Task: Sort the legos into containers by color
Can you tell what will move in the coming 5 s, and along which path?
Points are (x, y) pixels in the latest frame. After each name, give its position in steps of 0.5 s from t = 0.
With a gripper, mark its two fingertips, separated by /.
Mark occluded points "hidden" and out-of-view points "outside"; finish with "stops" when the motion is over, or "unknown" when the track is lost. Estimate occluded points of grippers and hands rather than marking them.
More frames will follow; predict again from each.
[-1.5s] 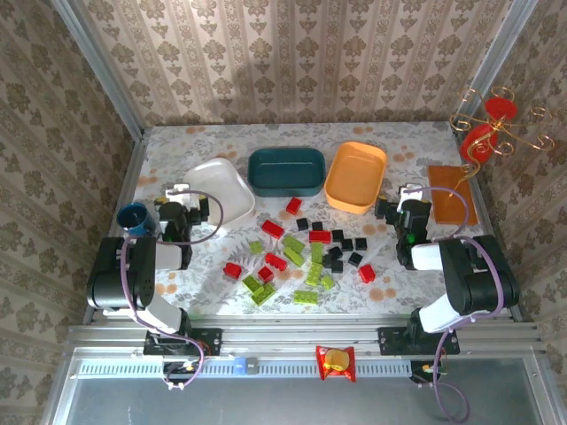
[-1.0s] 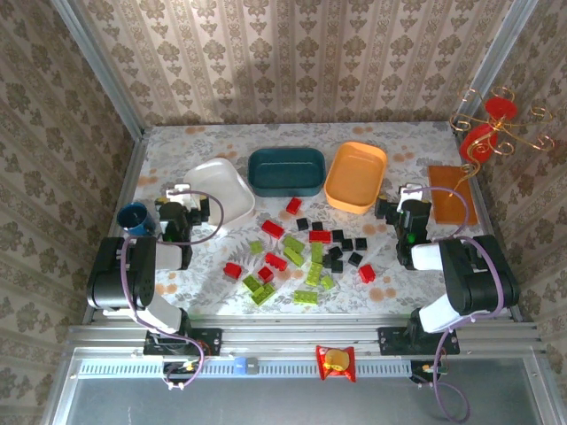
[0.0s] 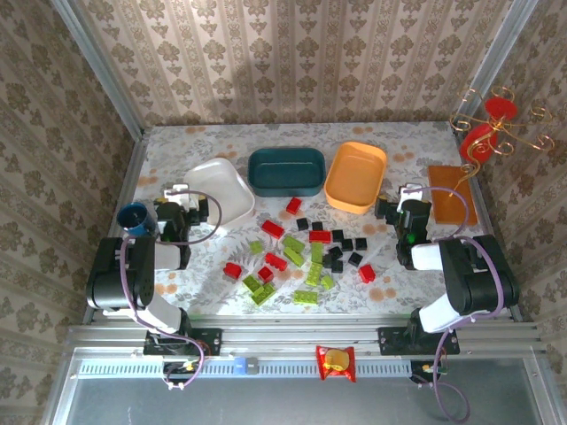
small red lego brick: (366, 274) (366, 274) (366, 274) (366, 274) (366, 274) (364, 275) hidden hidden hidden hidden (353, 185)
robot's left gripper: (168, 198)/(199, 197) (151, 191)/(185, 184) (130, 209)/(148, 184) (152, 201)/(156, 178) (183, 182)/(204, 167) (188, 205)/(219, 195) (188, 206)/(213, 192) (198, 206)/(224, 196) (198, 210)/(223, 201) (206, 230)/(230, 222) (211, 250)/(235, 244)
robot's right gripper: (385, 197)/(416, 200) (385, 192)/(417, 195) (409, 180)/(435, 200) (364, 243)/(393, 250) (363, 268)/(388, 271) (349, 269)/(373, 269) (346, 271)/(366, 271) (347, 272)/(360, 272) (345, 223)/(354, 224) (346, 176)/(356, 178) (337, 178)/(358, 181)

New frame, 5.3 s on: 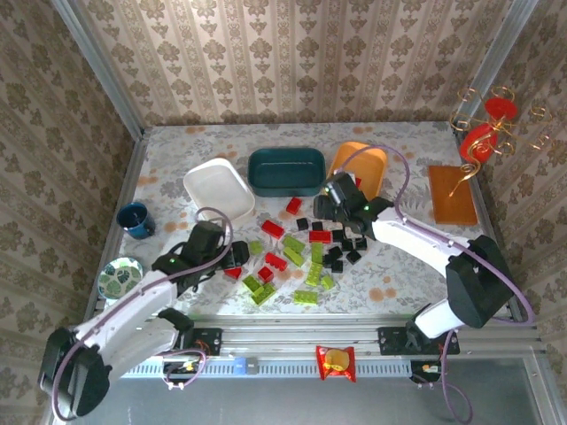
small green lego brick: (255, 247) hidden hidden hidden hidden hidden hidden (221, 210) stops
robot's left gripper: (221, 253)/(244, 249) (239, 244)/(261, 245) (247, 244)/(262, 245) (251, 243)/(260, 244) (217, 195)/(226, 193) (208, 198)/(220, 194) (206, 176)/(231, 167) (216, 223)/(243, 219) (212, 231)/(240, 226) stops
robot's right gripper: (322, 204)/(344, 205) (335, 219)/(357, 222) (342, 217)/(364, 220) (343, 217)/(365, 220) (343, 218)/(365, 221) (342, 221)/(365, 225) (340, 225)/(364, 228) (308, 230)/(328, 228) (295, 228)/(310, 223) (300, 225)/(308, 223) (297, 211)/(305, 209)

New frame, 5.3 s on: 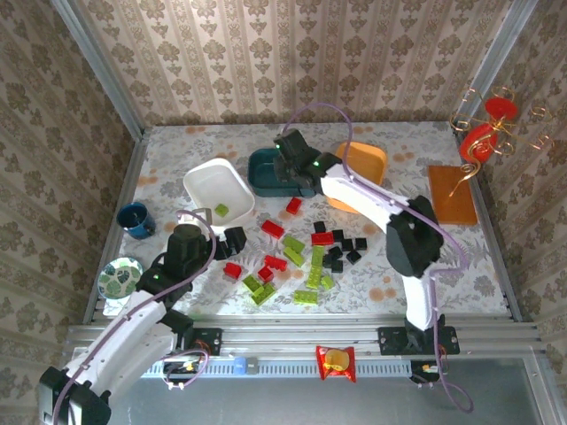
small red lego brick: (232, 270) (232, 270) (232, 270) (232, 270) (232, 270) hidden hidden hidden (345, 192) (347, 194) (351, 196)
robot's left gripper: (213, 234)/(240, 230) (213, 237)/(240, 233) (212, 238)/(240, 233) (210, 247)/(237, 242) (219, 262)/(241, 259) (224, 266)/(240, 264) (226, 264)/(239, 262) (272, 204)/(285, 204) (336, 169)/(348, 170) (323, 160)/(345, 162) (261, 209)/(286, 212)
robot's right gripper: (283, 165)/(290, 164) (286, 164)/(297, 164) (284, 163)/(304, 162) (303, 215)/(324, 212) (323, 224)/(344, 223) (326, 221)/(348, 221) (328, 222)/(350, 222) (351, 226)/(373, 230) (363, 233)/(385, 238) (355, 238)/(378, 242) (334, 254)/(355, 254)

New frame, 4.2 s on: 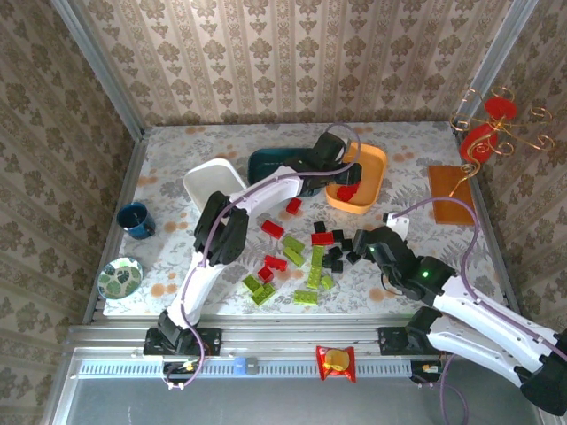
small red lego brick: (345, 192) (348, 195) (352, 197) (355, 199) (355, 199) (355, 199) hidden (355, 199) hidden hidden hidden
long red lego brick: (272, 228) (272, 228) (272, 228) (272, 228) hidden hidden hidden (338, 189) hidden hidden hidden
robot's left gripper: (339, 170)/(357, 172) (296, 166)/(319, 168) (241, 224)/(269, 228) (215, 236)/(245, 236) (211, 240)/(241, 239) (212, 241)/(242, 240) (214, 241)/(244, 240) (219, 246)/(248, 244) (233, 275)/(259, 279) (236, 285)/(261, 292) (242, 279)/(260, 285)
robot's right gripper: (362, 233)/(385, 239) (346, 244)/(368, 246) (325, 255)/(346, 254) (268, 231)/(289, 225) (260, 232)/(278, 223) (272, 233)/(278, 230) (320, 189)/(327, 189) (338, 171)/(356, 175) (333, 190)/(354, 193) (337, 191)/(359, 195) (338, 194)/(359, 198)

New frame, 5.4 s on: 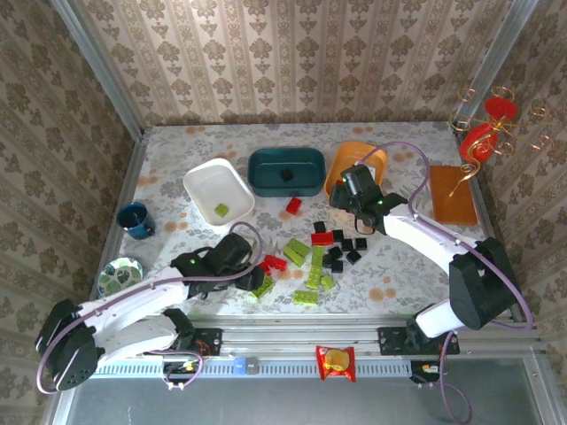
long green lego brick: hidden (245, 215) (259, 198) (263, 186) hidden hidden (236, 209) stops
robot's left gripper: (241, 270)/(259, 275) (233, 231)/(251, 234) (259, 196)/(276, 198) (259, 195)/(276, 197) (234, 190)/(250, 188) (222, 195)/(243, 188) (225, 202)/(253, 197) (228, 222)/(255, 219) (227, 223)/(254, 219) (222, 224)/(249, 219) (222, 225)/(249, 221)
robot's right gripper: (338, 194)/(359, 198) (337, 194)/(359, 198) (341, 199)/(363, 203) (340, 208)/(361, 211) (334, 202)/(356, 204) (328, 203)/(351, 204) (334, 224)/(355, 226) (326, 233)/(346, 234) (313, 226)/(326, 225) (306, 209)/(314, 208) (291, 169)/(300, 168)

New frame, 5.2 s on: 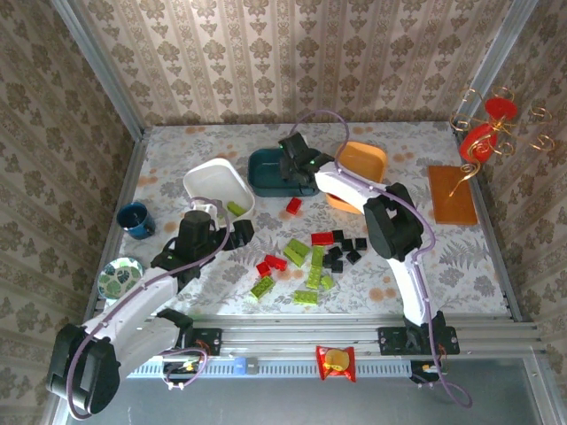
robot's left gripper: (223, 229)/(249, 224) (231, 236)/(255, 235) (250, 260)/(272, 265) (252, 268)/(270, 273) (257, 265)/(268, 268) (263, 231)/(284, 238) (256, 262)/(273, 268) (263, 258)/(272, 261) (321, 182)/(330, 184) (350, 173)/(361, 175) (309, 177)/(327, 179)
robot's right gripper: (286, 166)/(298, 166) (294, 177)/(314, 176) (316, 218)/(336, 218) (324, 216)/(345, 217) (328, 217)/(348, 219) (339, 218)/(360, 220) (342, 222)/(363, 224) (345, 222)/(367, 225) (361, 221)/(383, 227) (360, 223)/(383, 228) (343, 231)/(367, 235)

